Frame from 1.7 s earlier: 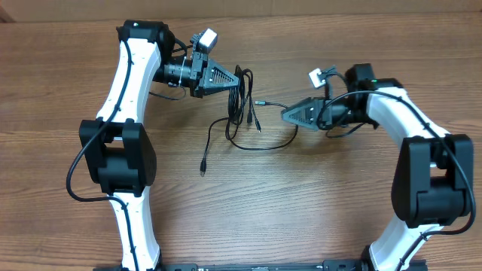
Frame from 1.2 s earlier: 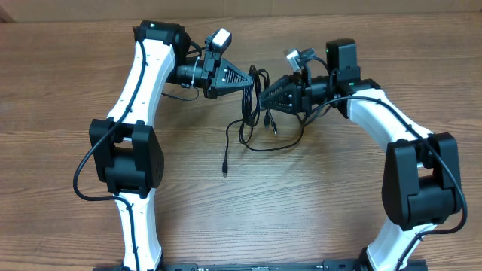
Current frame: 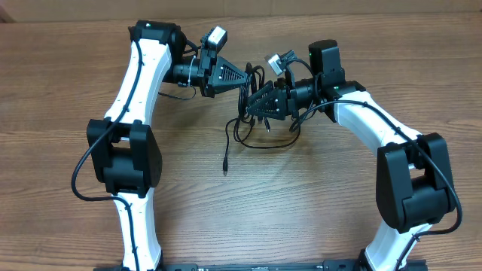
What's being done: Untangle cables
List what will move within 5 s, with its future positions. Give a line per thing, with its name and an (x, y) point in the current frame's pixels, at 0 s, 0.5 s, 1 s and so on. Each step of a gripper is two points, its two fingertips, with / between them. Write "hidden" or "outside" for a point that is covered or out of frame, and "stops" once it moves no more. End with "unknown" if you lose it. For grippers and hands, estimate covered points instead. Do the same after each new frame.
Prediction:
short black cable: (249, 102) (249, 103) (248, 104) (247, 104) (248, 106) (252, 110) (256, 111) (259, 111) (260, 114) (259, 119) (259, 119)
black cable with slim silver plug: (262, 119) (262, 119) (261, 120) (260, 121) (260, 123) (263, 125) (267, 125) (270, 124) (271, 126) stops
black cable with wide USB plug: (242, 116) (242, 117) (242, 118) (242, 119) (244, 123) (247, 125) (249, 125) (252, 125) (250, 128) (247, 131) (244, 131)
robot's left gripper: (249, 78)/(249, 78) (249, 78)/(249, 78) (249, 78)/(249, 77) (250, 77)/(250, 77) (243, 94)/(248, 88) (232, 106)/(245, 99) (245, 113)/(246, 113) (247, 111)/(249, 112) (249, 115)/(249, 116) stops
robot's right gripper: (250, 111)/(246, 105) (249, 112)/(245, 106) (249, 111)/(245, 105) (240, 112)/(240, 112) (244, 108)/(244, 108) (247, 97)/(247, 97) (249, 94)/(249, 94) (253, 92)/(253, 92) (255, 95)/(255, 95) (286, 109)/(287, 111) (271, 113)/(279, 120)

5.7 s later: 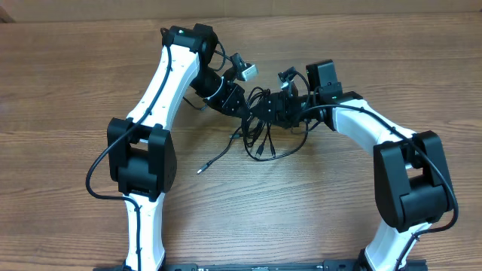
short black cable: (258, 119) (258, 119) (271, 116) (257, 106) (240, 102) (251, 117) (251, 127) (246, 127) (241, 128) stops
black cable with slim silver plug: (270, 129) (270, 128) (287, 118) (275, 119) (251, 131) (260, 145) (262, 152) (260, 150) (257, 147) stops
black cable with wide USB plug: (241, 132) (247, 129) (264, 121) (251, 113) (234, 114) (247, 130) (246, 140) (239, 140) (232, 140) stops
robot's left gripper: (249, 116)/(249, 116) (248, 116)/(248, 116) (244, 118)/(244, 118) (220, 110)/(220, 110) (205, 105)/(205, 105) (254, 85)/(254, 85) (257, 106)/(264, 107) (225, 104)/(237, 104) (201, 125)/(209, 125) (203, 141)/(206, 140) (201, 145)/(205, 144)
robot's right gripper: (251, 113)/(258, 116) (253, 110)/(253, 110) (309, 87)/(309, 87) (389, 110)/(389, 110) (396, 117)/(397, 120) (363, 105)/(370, 116) (355, 107)/(370, 127) (334, 116)/(358, 132) (344, 119)/(372, 139) stops

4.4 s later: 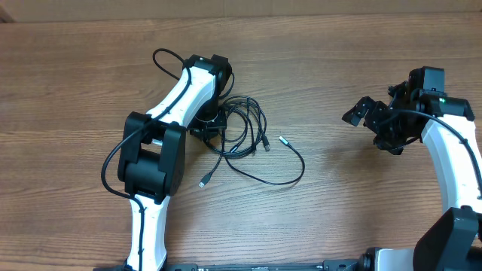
short black cable: (240, 128) (240, 128) (240, 128) (241, 128) (241, 127) (241, 127) (237, 127) (228, 99) (253, 81) (269, 84) (271, 94)
black cable with slim silver plug: (256, 146) (256, 146) (256, 146) (257, 146) (257, 146) (257, 146) (256, 145) (247, 128) (263, 124) (274, 131) (276, 137)
black cable with wide USB plug: (230, 140) (230, 140) (230, 140) (230, 140) (230, 139) (230, 139) (228, 137) (223, 109) (239, 106) (247, 122) (246, 132)
robot's left gripper: (202, 140)/(206, 139) (201, 144)/(205, 144) (199, 147)/(203, 146) (198, 143)/(206, 142) (201, 139)/(207, 138) (204, 140)/(205, 139) (199, 134)/(199, 134) (212, 59)/(213, 59) (248, 21)/(248, 21) (270, 47)/(270, 47) (264, 67)/(264, 68)
robot's right gripper: (345, 119)/(372, 139) (345, 119)/(372, 139) (345, 119)/(372, 139) (345, 119)/(372, 139) (345, 119)/(372, 139) (345, 119)/(372, 139) (345, 119)/(372, 139) (345, 119)/(372, 139) (345, 119)/(372, 139) (345, 119)/(372, 139) (336, 96)/(353, 115)

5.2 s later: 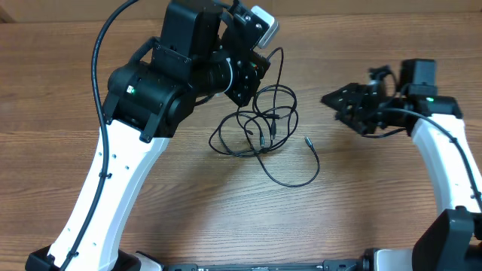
short black cable: (271, 96) (270, 96) (260, 97) (239, 89) (241, 85) (240, 83) (240, 80) (234, 74) (237, 66) (215, 78) (202, 72)
black cable with slim silver plug: (276, 139) (274, 138) (275, 141) (268, 142) (268, 142) (267, 136) (267, 131) (261, 128) (258, 120) stops
black cable with wide USB plug: (246, 132) (236, 132) (239, 144) (232, 141) (232, 141) (230, 136) (230, 130) (226, 131) (222, 132) (217, 132) (216, 132)
robot's left gripper: (265, 63)/(265, 63) (278, 63)/(278, 63) (258, 50)/(259, 50) (229, 39)/(229, 39) (231, 35)/(231, 35) (241, 31)/(242, 31) (243, 32)/(243, 32) (243, 33)/(243, 33) (227, 24)/(227, 24) (194, 22)/(194, 22) outside
robot's right gripper: (318, 103)/(330, 115) (277, 107)/(298, 113) (291, 114)/(316, 124) (278, 114)/(297, 115) (267, 111)/(283, 108) (252, 98)/(274, 96) (254, 85)/(279, 88) (232, 88)/(258, 87) (267, 106)/(295, 114) (284, 118)/(313, 129) (285, 119)/(314, 131)

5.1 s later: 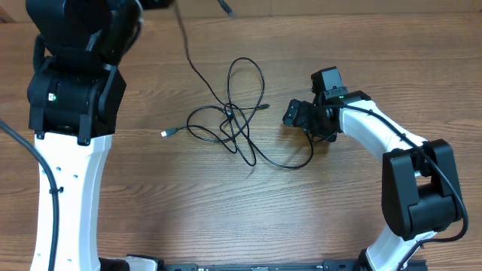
short black cable: (200, 69) (90, 114) (89, 134) (83, 126) (88, 123) (95, 122) (103, 120) (80, 130) (60, 137) (54, 136) (53, 136)
robot's left gripper: outside outside (37, 49)/(37, 49) (107, 93)/(107, 93) (131, 125)/(133, 125) (134, 131)/(144, 128) (136, 128)/(140, 127) (109, 130)/(113, 128) (78, 139)/(90, 126) (75, 118)/(91, 101) (112, 111)/(132, 95)

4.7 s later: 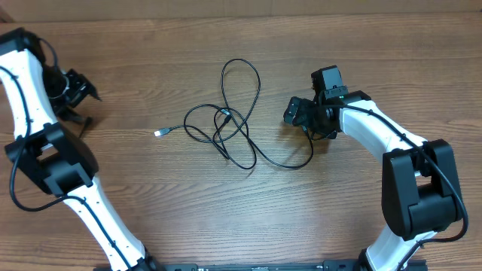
robot's left gripper: (86, 117)/(102, 100) (133, 109)/(161, 90) (187, 107)/(221, 98) (218, 110)/(253, 107) (228, 111)/(263, 110) stops
robot's right gripper: (287, 116)/(316, 127) (287, 116)/(316, 127) (287, 116)/(316, 127) (287, 116)/(316, 127) (287, 116)/(316, 127) (287, 116)/(316, 127) (287, 116)/(316, 127) (287, 116)/(316, 127) (287, 116)/(316, 127) (286, 114)/(315, 125) (283, 99)/(312, 110)

